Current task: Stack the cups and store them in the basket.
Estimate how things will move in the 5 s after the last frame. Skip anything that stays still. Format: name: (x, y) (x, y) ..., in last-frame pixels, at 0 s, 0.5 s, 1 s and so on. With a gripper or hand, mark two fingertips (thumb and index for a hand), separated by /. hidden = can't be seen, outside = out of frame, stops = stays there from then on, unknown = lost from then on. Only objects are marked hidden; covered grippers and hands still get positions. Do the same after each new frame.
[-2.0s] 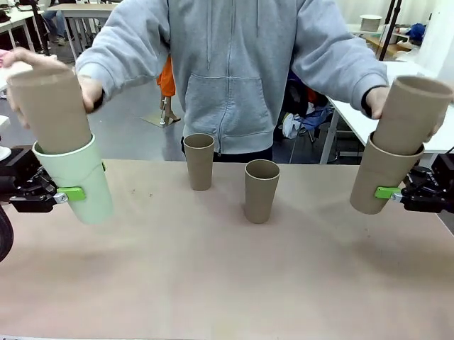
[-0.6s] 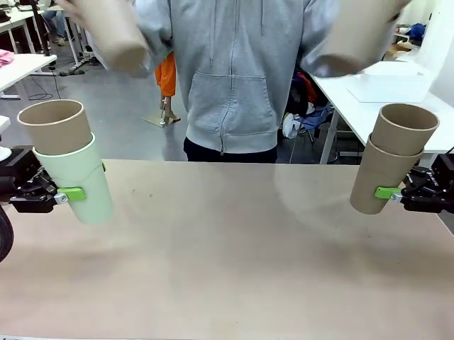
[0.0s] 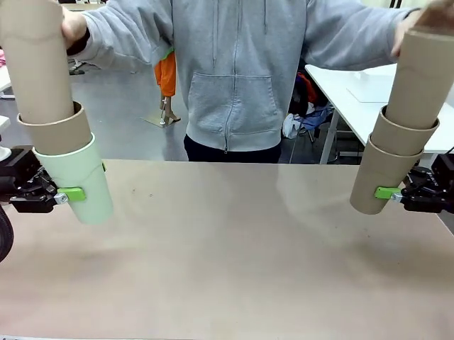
brown cup: (38, 62) (55, 127) stops
brown cup: (423, 81) (408, 126) stops
hand on the left: (64, 37)/(7, 18) (84, 87)/(1, 76) (116, 112)/(64, 107) (148, 138)/(126, 138) (169, 153)/(164, 156) (174, 152)/(169, 155) (179, 152)/(175, 155) (196, 149)/(192, 152) (237, 138)/(232, 142) (277, 128)/(272, 132) (304, 123)/(299, 128)
hand on the right: (394, 54)/(448, 21) (379, 83)/(451, 69) (335, 111)/(381, 102) (292, 138)/(311, 135) (263, 155)/(267, 155) (258, 156)/(263, 156) (258, 155)/(263, 155) (261, 149)/(265, 149) outside outside outside

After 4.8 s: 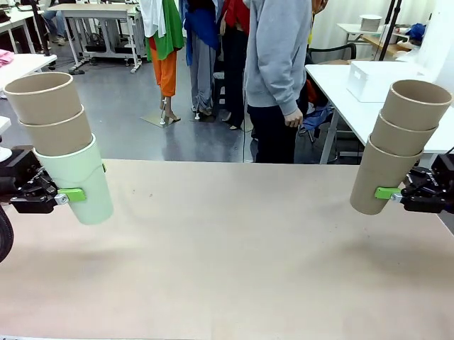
white plastic basket: (389, 81) (389, 81) (389, 81) (389, 81) (375, 80) (358, 70) (346, 64) (341, 67) (324, 86) (284, 104) (257, 117)
hand on the left: (302, 122)/(297, 126) (308, 125)/(303, 130) (376, 74)/(375, 82) (428, 59)/(435, 67) (413, 71)/(417, 79) (381, 61)/(384, 70) (361, 54)/(362, 62) (343, 58)/(344, 67) (296, 72)/(300, 84) (233, 83)/(235, 97) (199, 89)/(196, 103)
hand on the right: outside outside outside (360, 63)/(358, 76) (348, 57)/(348, 64) (341, 46)/(341, 53) (338, 39)/(339, 47) (346, 39)/(353, 45) (345, 55)/(351, 59) (319, 71)/(328, 77) (306, 84)/(315, 94)

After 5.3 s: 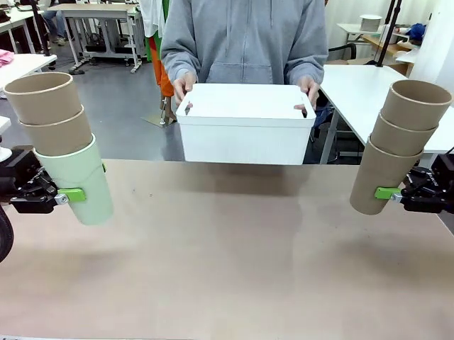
light green cup: (77, 180) (77, 180) (77, 180) (77, 180) (77, 180) (77, 180) (77, 180) (73, 172) (82, 151) (126, 150) (176, 177)
brown cup: (65, 152) (65, 152) (65, 152) (65, 152) (65, 152) (65, 152) (65, 152) (62, 143) (76, 118) (136, 121) (200, 160)
brown cup: (55, 127) (55, 127) (55, 127) (55, 127) (55, 127) (55, 127) (55, 127) (51, 116) (71, 86) (146, 91) (222, 143)
white plastic basket: (245, 123) (239, 160) (240, 187) (238, 189) (237, 187) (238, 188) (238, 191) (236, 193) stops
hand on the left: (189, 89)/(184, 103) (172, 114)/(157, 129) (160, 139)/(147, 153) (156, 139)/(143, 155) (154, 137)/(141, 152) (153, 146)/(141, 162) (152, 160)/(142, 177) (150, 165)/(141, 183) (149, 168)/(141, 185) stops
hand on the right: (304, 90)/(311, 103) (311, 119)/(321, 134) (318, 139)/(330, 158) (315, 140)/(327, 158) (315, 139)/(327, 158) (314, 130)/(327, 151) (312, 123)/(325, 146) (310, 124)/(320, 146) (309, 125)/(319, 146) (310, 128)/(319, 148) (309, 131)/(318, 150)
robot's left gripper: (86, 195)/(104, 168) (86, 195)/(104, 168) (86, 195)/(104, 168) (86, 195)/(104, 168) (86, 195)/(104, 168) (86, 195)/(104, 168) (86, 195)/(104, 168) (86, 194)/(104, 168) (75, 151)/(97, 127) (140, 177)/(159, 156) (180, 196)/(192, 175)

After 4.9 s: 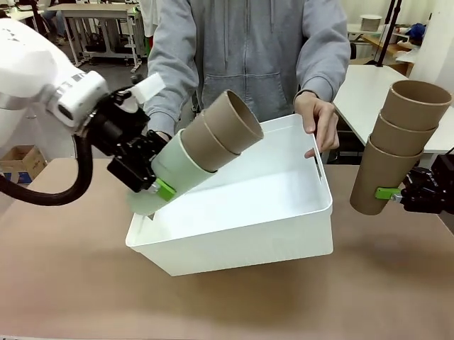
light green cup: (171, 175) (198, 187) (207, 202) (212, 218) (210, 227) (206, 232) (200, 225) (196, 217) (197, 216) (198, 216) (206, 216)
brown cup: (194, 157) (222, 172) (232, 189) (237, 207) (233, 218) (228, 224) (223, 219) (222, 214) (222, 214) (223, 215) (233, 220)
brown cup: (216, 140) (245, 158) (255, 178) (261, 199) (255, 212) (250, 219) (247, 215) (247, 212) (248, 212) (248, 215) (260, 223)
white plastic basket: (236, 196) (236, 196) (238, 195) (241, 194) (246, 194) (243, 192) (240, 189) (239, 187) (240, 186) (240, 188) (236, 190)
hand on the left: (152, 169)/(143, 187) (154, 169)/(144, 188) (157, 167)/(148, 187) (161, 166)/(151, 187) (165, 164)/(155, 187) (162, 163)/(154, 185) (155, 156)/(148, 173) (154, 140)/(145, 157) (155, 136)/(146, 152) (157, 132)/(149, 147) (164, 119)/(155, 138)
hand on the right: (309, 131)/(319, 150) (308, 132)/(317, 151) (309, 132)/(318, 152) (311, 132)/(319, 152) (315, 135)/(323, 154) (313, 134)/(321, 152) (315, 137)/(324, 155) (320, 140)/(329, 157) (321, 143)/(330, 160) (323, 149)/(331, 167) (321, 166)/(326, 183)
robot's left gripper: (174, 197)/(188, 176) (206, 207)/(212, 186) (219, 233)/(222, 210) (225, 247)/(228, 223) (228, 246)/(232, 218) (201, 200)/(208, 177) (116, 130)/(136, 112) (41, 128)/(71, 106) (36, 135)/(65, 111) stops

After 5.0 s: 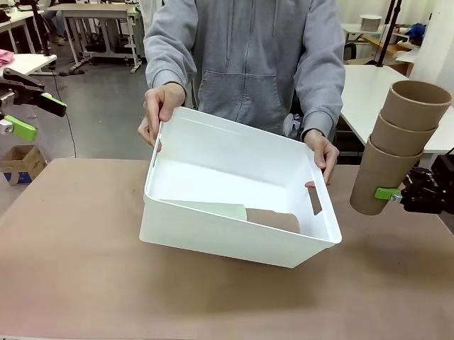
light green cup: (206, 216) (218, 219) (221, 219) (222, 220) (223, 220) (224, 219) (224, 218) (223, 217) (221, 219) (221, 216) (218, 207)
brown cup: (233, 220) (248, 225) (252, 226) (252, 226) (253, 226) (253, 226) (254, 225) (253, 224) (251, 226) (252, 222) (251, 211)
brown cup: (260, 223) (278, 232) (281, 232) (282, 232) (283, 232) (284, 231) (284, 231) (282, 230) (281, 231) (283, 227) (286, 213)
brown cup: (384, 174) (385, 172) (382, 147) (354, 142) (309, 159) (283, 173) (268, 184) (261, 193) (269, 199) (274, 198) (276, 187)
brown cup: (397, 148) (397, 146) (390, 119) (351, 115) (295, 138) (264, 156) (249, 172) (242, 184) (250, 193) (254, 194) (255, 184)
brown cup: (408, 126) (409, 123) (397, 89) (349, 86) (283, 117) (247, 141) (231, 160) (224, 175) (230, 186) (232, 189) (233, 181)
hand on the left: (164, 119)/(155, 138) (171, 119)/(161, 138) (174, 118)/(164, 137) (174, 119)/(165, 138) (174, 120)/(165, 140) (174, 120)/(166, 140) (175, 120)/(167, 139) (175, 121)/(168, 140) (174, 126)/(166, 144) (171, 124)/(164, 142) (163, 124)/(155, 140)
hand on the right: (321, 166)/(326, 183) (322, 172)/(327, 188) (325, 173)/(330, 189) (326, 173)/(330, 189) (327, 173)/(331, 189) (327, 172)/(331, 189) (326, 171)/(330, 188) (325, 171)/(329, 188) (324, 172)/(328, 189) (325, 167)/(330, 184) (323, 147)/(329, 164)
robot's right gripper: (366, 170)/(375, 191) (366, 170)/(375, 191) (374, 142)/(382, 161) (330, 132)/(329, 152) (296, 155)/(290, 177) (282, 175)/(276, 200) (264, 184)/(257, 209) (263, 185)/(257, 211) (263, 177)/(258, 205) (313, 138)/(313, 164) (406, 121)/(419, 143)

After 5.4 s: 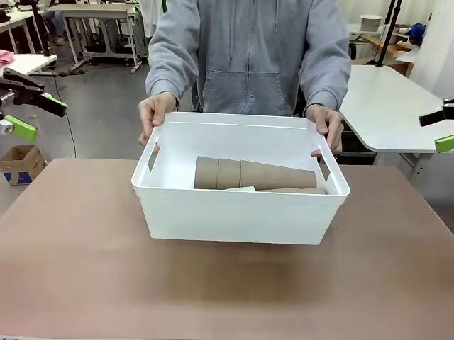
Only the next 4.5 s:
brown cup: (278, 178) (277, 177) (273, 167) (265, 144) (257, 120) (252, 106) hidden hidden hidden hidden
brown cup: (256, 176) (255, 175) (252, 165) (247, 141) (242, 118) (239, 103) hidden hidden hidden hidden
brown cup: (234, 175) (233, 173) (231, 163) (229, 139) (227, 115) (226, 101) hidden hidden hidden hidden
white plastic basket: (240, 177) (239, 175) (237, 165) (235, 142) (233, 118) (242, 101) (271, 93) (299, 84) (334, 67) (350, 57)
hand on the left: (157, 124)/(148, 138) (156, 121)/(147, 135) (159, 114)/(150, 126) (168, 98)/(159, 108) (176, 83)/(167, 91) (194, 71)/(188, 79) (225, 66)/(228, 76) (257, 60)/(267, 73) (319, 50)/(333, 60) (346, 40)/(359, 50)
hand on the right: (322, 132)/(329, 149) (321, 131)/(328, 148) (315, 124)/(323, 139) (304, 106)/(310, 120) (292, 87)/(298, 100) (289, 72)/(295, 82) (300, 61)/(307, 67) (311, 50)/(319, 52) (327, 37)/(335, 39) (330, 30)/(338, 32)

